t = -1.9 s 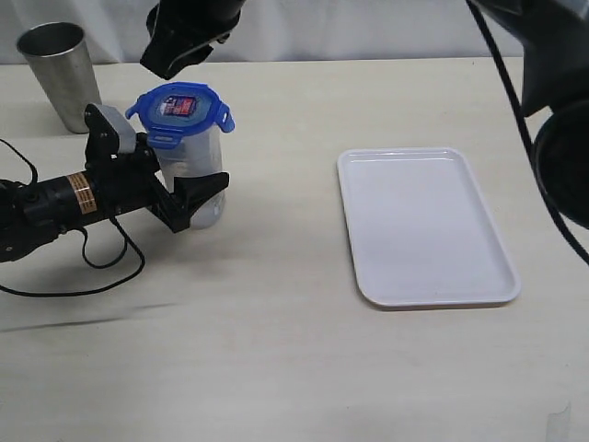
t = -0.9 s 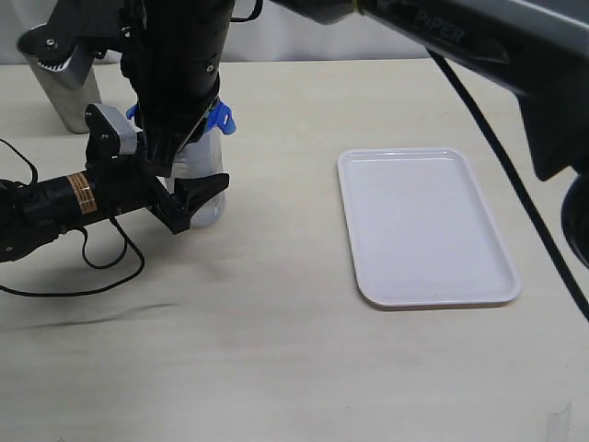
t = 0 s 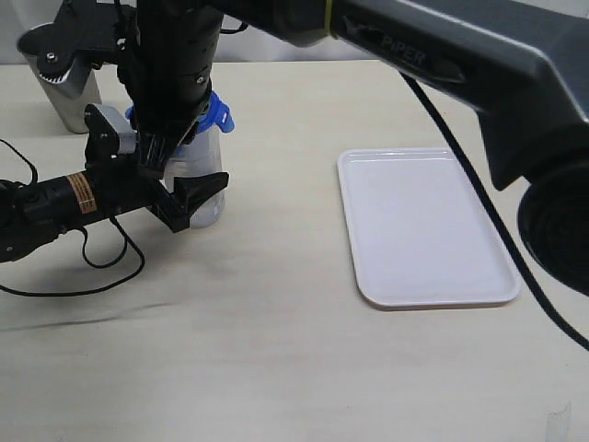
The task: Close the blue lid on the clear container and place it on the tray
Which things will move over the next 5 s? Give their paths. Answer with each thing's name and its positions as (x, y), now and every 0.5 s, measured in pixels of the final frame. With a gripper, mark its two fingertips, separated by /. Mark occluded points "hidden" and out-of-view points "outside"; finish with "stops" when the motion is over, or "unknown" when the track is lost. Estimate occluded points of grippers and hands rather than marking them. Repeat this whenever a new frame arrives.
clear plastic container: (189, 165) (190, 163) (190, 160) (189, 163) (190, 163) (192, 163) (193, 163) (186, 157) (185, 158) stops
blue snap lid: (179, 110) (181, 107) (182, 103) (180, 108) (183, 110) (185, 113) (187, 116) (182, 106) (178, 108) (173, 110) (167, 110)
robot's right gripper: (168, 150)/(176, 120) (176, 154)/(177, 122) (182, 152)/(179, 124) (173, 156)/(172, 121) (174, 129)/(179, 82) (223, 79)/(257, 67) (212, 123)/(239, 129) (198, 117)/(228, 127) (192, 118)/(226, 132) (193, 118)/(219, 129) (184, 121)/(210, 133)

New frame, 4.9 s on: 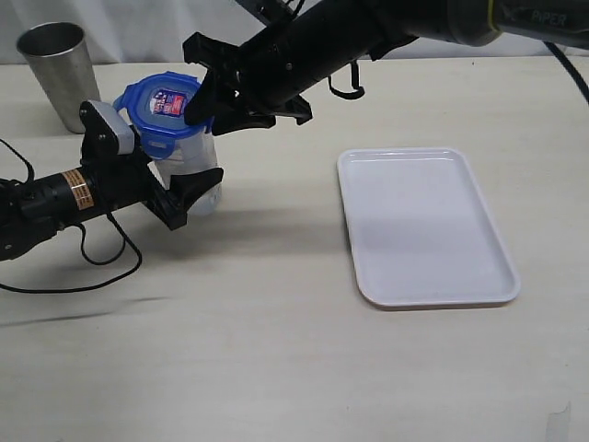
robot's right gripper: (185, 120)/(211, 131) (184, 123)/(207, 134) (185, 123)/(208, 134) (183, 115)/(206, 125) (173, 117)/(196, 129) (172, 124)/(210, 137) (201, 115)/(245, 121) (190, 75)/(213, 39) (159, 144)/(167, 96) (170, 151)/(174, 111) (164, 158)/(162, 126)

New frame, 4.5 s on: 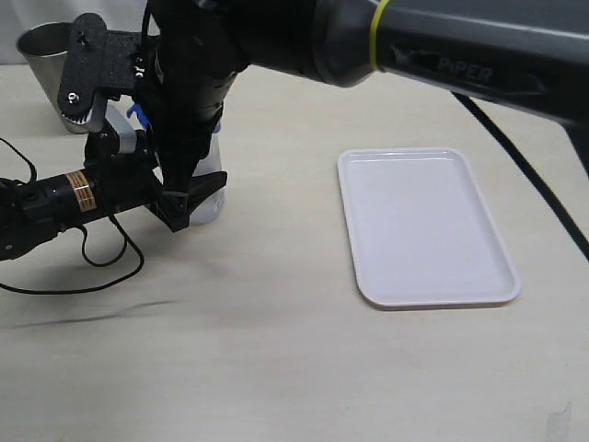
clear plastic container: (188, 163) (186, 161) (186, 160) (186, 160) (187, 161) (190, 163) (185, 159) (176, 152) (179, 152) (196, 158) (202, 180)
blue snap lid: (176, 111) (174, 108) (173, 107) (173, 106) (176, 108) (179, 111) (173, 109) (160, 105) (163, 104) (186, 117) (197, 151)
robot's left gripper: (197, 144)/(227, 178) (195, 143)/(225, 176) (194, 143)/(225, 175) (193, 143)/(225, 174) (196, 143)/(226, 177) (198, 145)/(227, 179) (196, 144)/(226, 177) (188, 137)/(220, 167) (189, 130)/(221, 162) (213, 139)/(236, 186) (227, 163)/(239, 220)
robot's right gripper: (170, 151)/(174, 111) (164, 158)/(162, 126) (166, 155)/(163, 128) (165, 154)/(162, 127) (171, 154)/(178, 116) (166, 54)/(204, 41) (189, 114)/(221, 121) (170, 107)/(196, 116) (172, 99)/(200, 106) (185, 47)/(231, 42) (288, 105)/(322, 83)

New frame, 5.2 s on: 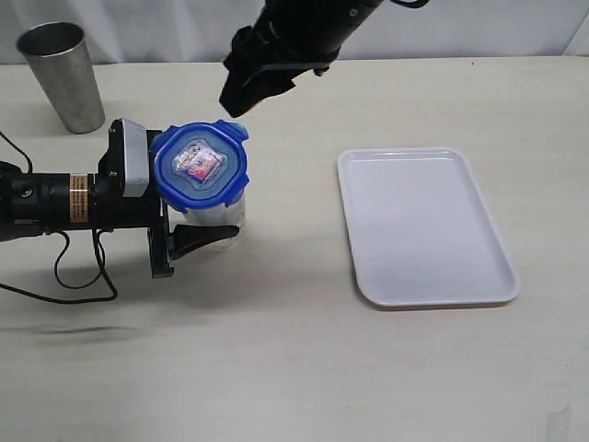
clear plastic container: (204, 191) (204, 192) (202, 195) (199, 193) (194, 197) (198, 184) (202, 175) (205, 172) (209, 183) (203, 195) (201, 202)
blue snap lid: (201, 165) (201, 168) (199, 175) (194, 175) (187, 183) (192, 162) (209, 153) (224, 154) (227, 173) (226, 191) (226, 204)
robot's left gripper: (230, 171)/(239, 229) (230, 172)/(238, 231) (229, 177)/(236, 236) (227, 177)/(234, 235) (224, 179)/(230, 239) (224, 158)/(238, 215) (226, 149)/(237, 209) (223, 156)/(232, 216) (218, 162)/(222, 223) (218, 169)/(216, 231) (219, 171)/(215, 233)
robot's right gripper: (230, 108)/(263, 88) (206, 147)/(236, 120) (216, 171)/(238, 151) (210, 177)/(228, 159) (199, 188)/(214, 173) (227, 133)/(243, 101) (192, 102)/(195, 98) (241, 173)/(242, 170) (240, 68)/(248, 30) (216, 171)/(199, 134) (216, 186)/(197, 153)

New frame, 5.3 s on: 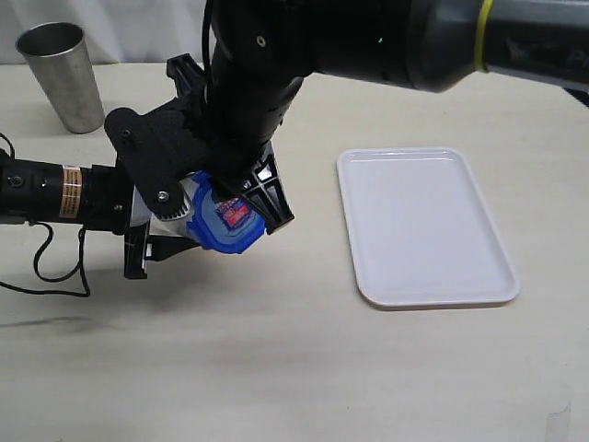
clear plastic container: (201, 206) (198, 209) (195, 213) (194, 218) (194, 223) (197, 208) (201, 171) (199, 155) stops
blue snap lid: (227, 210) (225, 215) (223, 219) (227, 225) (231, 231) (220, 210) (193, 143) (184, 101) stops
robot's left gripper: (218, 176)/(212, 238) (217, 179)/(212, 241) (216, 181)/(210, 242) (216, 182)/(208, 244) (215, 189)/(205, 250) (222, 171)/(219, 234) (225, 146)/(238, 203) (214, 133)/(238, 175) stops
robot's right gripper: (220, 196)/(200, 164) (209, 198)/(194, 174) (212, 206)/(198, 187) (213, 208)/(200, 190) (226, 221)/(213, 205) (173, 162)/(169, 154) (259, 16)/(260, 12) outside outside outside outside

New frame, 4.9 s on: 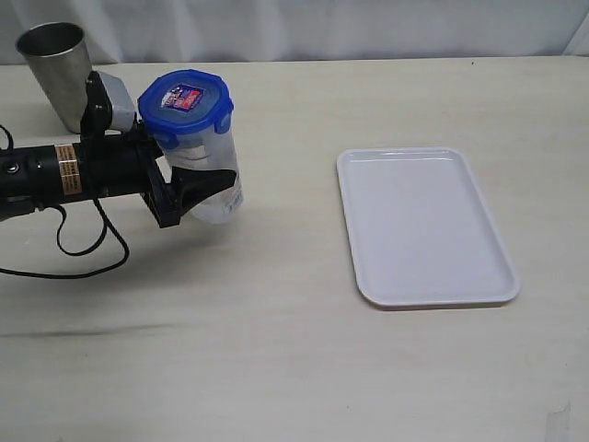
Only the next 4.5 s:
clear plastic container: (197, 158) (197, 156) (197, 156) (197, 156) (197, 156) (197, 156) (197, 155) (196, 154) (196, 154) (217, 124)
blue snap lid: (184, 103) (184, 100) (184, 100) (184, 100) (184, 101) (184, 101) (184, 100) (183, 99) (183, 99) (197, 67)
robot's left gripper: (211, 136)/(235, 177) (211, 133)/(235, 173) (211, 133)/(235, 173) (211, 133)/(235, 173) (211, 133)/(235, 173) (210, 134)/(235, 173) (209, 133)/(235, 173) (209, 132)/(234, 172) (209, 132)/(234, 171) (233, 102)/(263, 139)

